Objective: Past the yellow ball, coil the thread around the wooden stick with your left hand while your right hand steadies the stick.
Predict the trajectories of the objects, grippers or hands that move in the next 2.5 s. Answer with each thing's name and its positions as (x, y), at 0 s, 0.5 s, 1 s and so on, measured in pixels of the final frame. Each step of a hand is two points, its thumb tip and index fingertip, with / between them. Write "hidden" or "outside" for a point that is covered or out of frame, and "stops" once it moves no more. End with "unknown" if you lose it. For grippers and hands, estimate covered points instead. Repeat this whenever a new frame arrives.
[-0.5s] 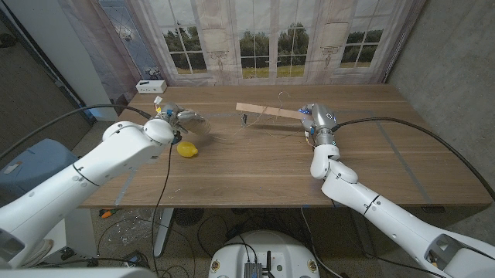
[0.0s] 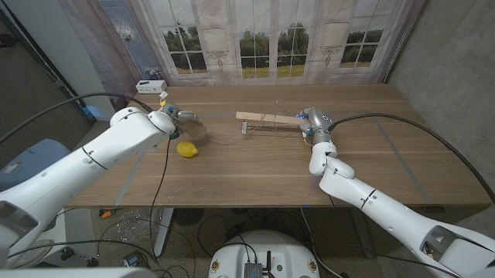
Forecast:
left robot hand: (201, 122)/(193, 117) (197, 125)/(189, 118) (195, 125)/(186, 117) (192, 120)/(183, 114) (194, 111)/(183, 105) (198, 104)/(185, 96)
right robot hand: (301, 125)/(298, 117) (300, 129)/(298, 120) (299, 128)/(297, 119) (294, 125)/(297, 116) (288, 120)/(294, 111) (284, 114)/(294, 107)

